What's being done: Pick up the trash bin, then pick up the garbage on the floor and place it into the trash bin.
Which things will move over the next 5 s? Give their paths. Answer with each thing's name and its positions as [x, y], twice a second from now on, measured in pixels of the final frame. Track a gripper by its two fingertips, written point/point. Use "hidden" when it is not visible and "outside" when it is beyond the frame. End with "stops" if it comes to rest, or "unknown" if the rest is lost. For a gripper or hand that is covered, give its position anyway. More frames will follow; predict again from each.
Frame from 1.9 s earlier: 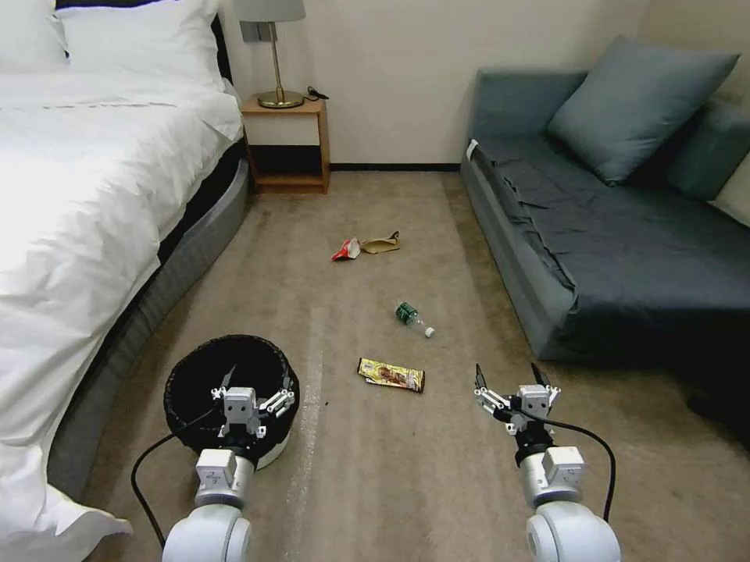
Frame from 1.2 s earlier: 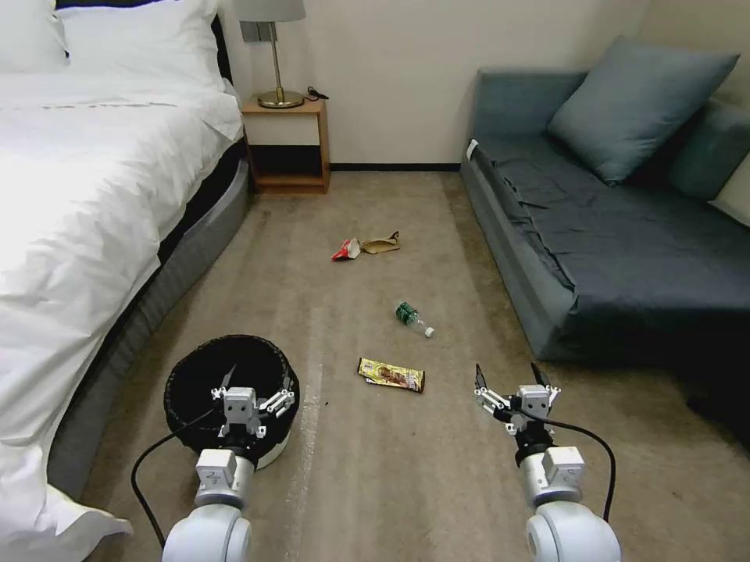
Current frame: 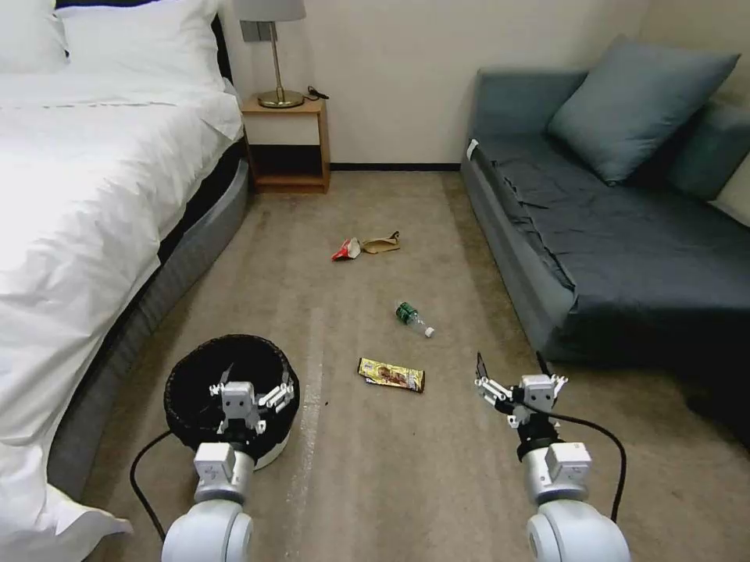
trash bin with black liner: [232, 403] [232, 403] [232, 403] [232, 403] [232, 403] [232, 403] [230, 402] [224, 390] [212, 361] stops
yellow snack wrapper: [390, 375] [390, 375] [390, 375] [390, 375] [390, 375] [390, 375] [390, 375] [390, 375] [390, 375] [392, 389] [393, 408]
plastic bottle with green label: [414, 318] [414, 318] [414, 318] [414, 318] [414, 318] [414, 318] [414, 318] [414, 318] [414, 318] [415, 329] [417, 342]
crushed red and white paper cup: [347, 249] [347, 249] [347, 249] [347, 249] [347, 249] [347, 249] [347, 249] [347, 249] [347, 249] [346, 256] [346, 265]
robot's left gripper: [234, 366]/[288, 366] [213, 351]/[272, 344] [132, 394]/[193, 378] [140, 408]/[192, 389] [144, 404]/[192, 383] [159, 405]/[194, 389] [170, 402]/[181, 397] [168, 392]/[170, 392] [145, 355]/[147, 355] stops
robot's right gripper: [539, 355]/[481, 357] [557, 336]/[492, 336] [544, 332]/[482, 330] [536, 328]/[476, 327] [538, 328]/[477, 327] [534, 328]/[474, 327] [532, 327]/[472, 326] [539, 315]/[477, 313] [539, 311]/[477, 312] [531, 312]/[470, 315] [530, 313]/[469, 317]

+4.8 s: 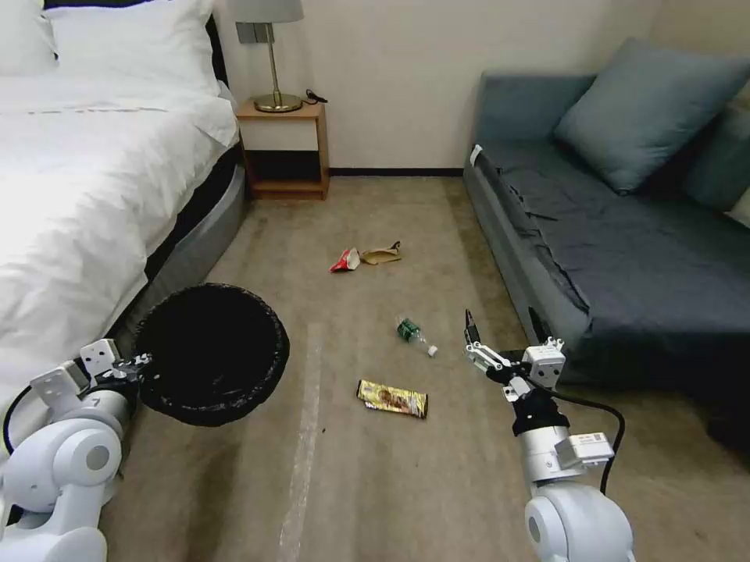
trash bin with black liner: [212, 355] [211, 355] [210, 355] [208, 355] [208, 358] [208, 361] [206, 361] [207, 362] [209, 363] [211, 364] [218, 370]
yellow snack wrapper: [393, 399] [394, 421] [395, 443] [396, 460] [396, 460] [396, 460] [396, 460] [395, 463] [398, 454] [404, 436] [317, 399]
plastic bottle with green label: [416, 336] [418, 352] [419, 368] [421, 381] stops
crumpled brown paper: [381, 254] [381, 263] [382, 272] [382, 280] stops
crushed red and white paper cup: [346, 261] [345, 270] [345, 279] [345, 287] stops
robot's left gripper: [147, 353]/[149, 352] [148, 352]/[149, 352] [149, 351]/[151, 350] [144, 357]/[146, 356] [142, 365]/[144, 364] [143, 363]/[145, 362] [142, 360]/[143, 360] [143, 361]/[144, 360] [143, 362]/[145, 361] [145, 363]/[147, 362] [154, 374]/[156, 373]
robot's right gripper: [530, 313]/[469, 316] [528, 313]/[467, 318] [509, 306]/[453, 317] [418, 372]/[392, 404] [397, 424]/[383, 462] [399, 441]/[386, 479] [399, 439]/[387, 474] [398, 449]/[389, 473] [398, 458]/[396, 463] [405, 436]/[405, 436] [365, 289]/[365, 289]

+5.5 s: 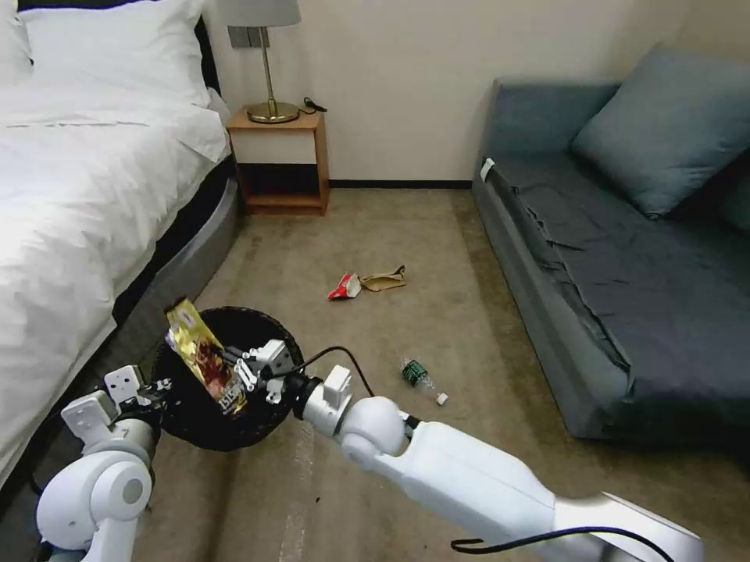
yellow snack wrapper: [206, 358] [232, 395] [235, 404] [233, 404] [231, 403] [229, 402] [229, 403] stops
plastic bottle with green label: [421, 381] [421, 381] [421, 381] [421, 390] [421, 402] [422, 413] [424, 427] [425, 440] [427, 450] [430, 447] [433, 445]
crumpled brown paper: [382, 280] [382, 280] [382, 280] [382, 285] [381, 292] [381, 299] [381, 306] [381, 313] stops
crushed red and white paper cup: [345, 287] [345, 287] [345, 287] [344, 293] [342, 300] [341, 307] [340, 314] [339, 322] [339, 328] stops
robot's right gripper: [218, 350]/[217, 350] [242, 352]/[229, 366] [358, 260]/[315, 284] [536, 288]/[469, 294] [527, 316]/[464, 318] [522, 313]/[460, 316] [512, 314]/[452, 319] [477, 329]/[431, 340] [452, 394]/[419, 413] [452, 425]/[423, 450] [446, 440]/[428, 457]

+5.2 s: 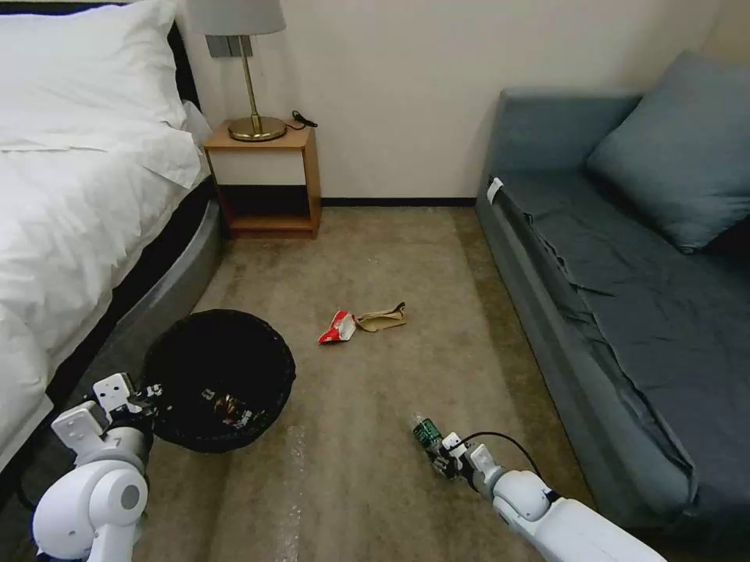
plastic bottle with green label: [434, 444] [411, 387] [327, 318] [230, 353] [232, 372] [229, 398] [224, 399] [218, 397] [215, 399] stops
crumpled brown paper: [381, 318] [381, 318] [381, 318] [381, 318] [381, 318] [381, 318] [381, 318] [381, 318] [381, 325] [382, 351] [383, 387]
crushed red and white paper cup: [339, 328] [339, 328] [339, 328] [339, 328] [339, 328] [339, 328] [339, 328] [339, 328] [338, 334] [335, 362] [332, 400]
robot's right gripper: [445, 441]/[432, 453] [435, 414]/[428, 419] [330, 321]/[319, 326] [238, 364]/[226, 372] [255, 366]/[223, 388] [291, 303]/[241, 328] [478, 256]/[419, 269] [556, 313]/[490, 313] [532, 321]/[468, 324] [524, 324]/[462, 327] [513, 324]/[452, 329]

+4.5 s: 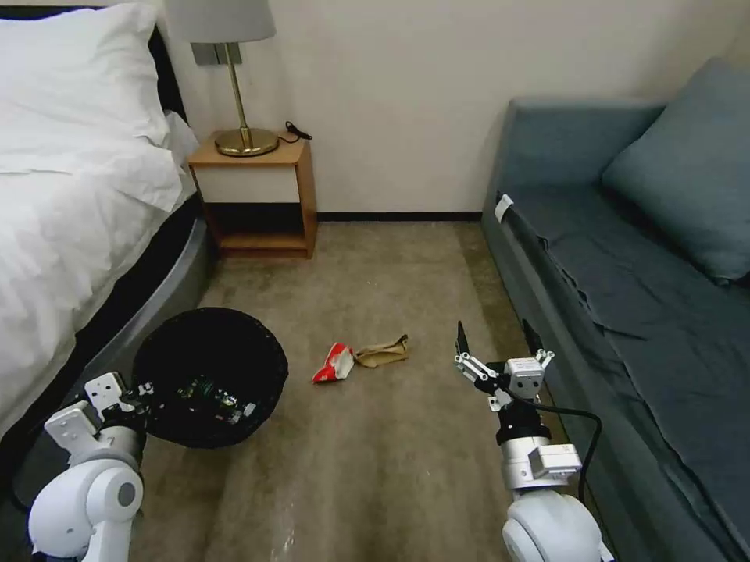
crumpled brown paper: [382, 352] [383, 390] [386, 427] [387, 448] [387, 448] [387, 448] [387, 450] [388, 438] [390, 426] [375, 413] [292, 396]
crushed red and white paper cup: [335, 364] [332, 403] [329, 443] [327, 465] stops
robot's right gripper: [524, 324]/[462, 327] [513, 324]/[452, 329] [507, 324]/[447, 329] [442, 314]/[397, 340] [379, 368]/[371, 414] [386, 425]/[387, 468] [378, 425]/[377, 462] [384, 436]/[384, 455] [386, 447]/[386, 447] [389, 371]/[389, 371] [236, 289]/[235, 289]

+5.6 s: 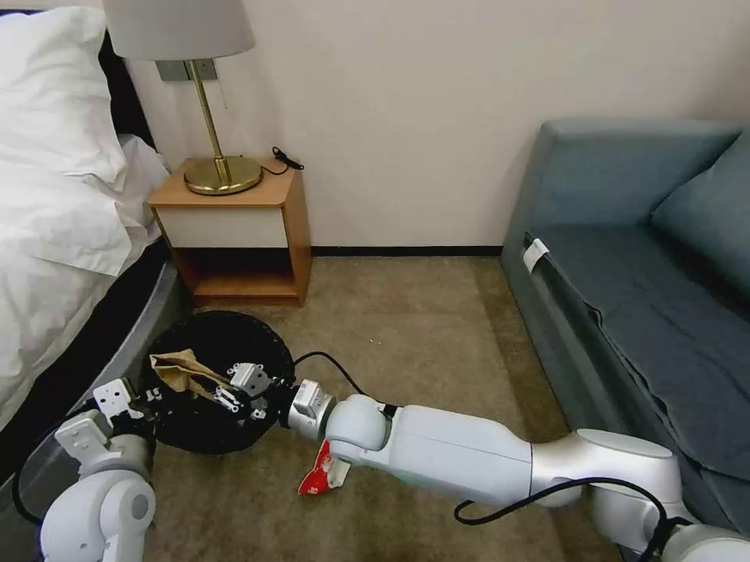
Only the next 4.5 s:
crumpled brown paper: [193, 375] [213, 399] [220, 409] stops
robot's right gripper: [206, 370]/[200, 379] [222, 335]/[194, 371] [394, 271]/[356, 285] [393, 380]/[351, 395] [359, 440]/[317, 461] [340, 466]/[299, 491] [347, 457]/[309, 481] [349, 459]/[321, 476] [339, 462]/[333, 466] [337, 454]/[337, 454]

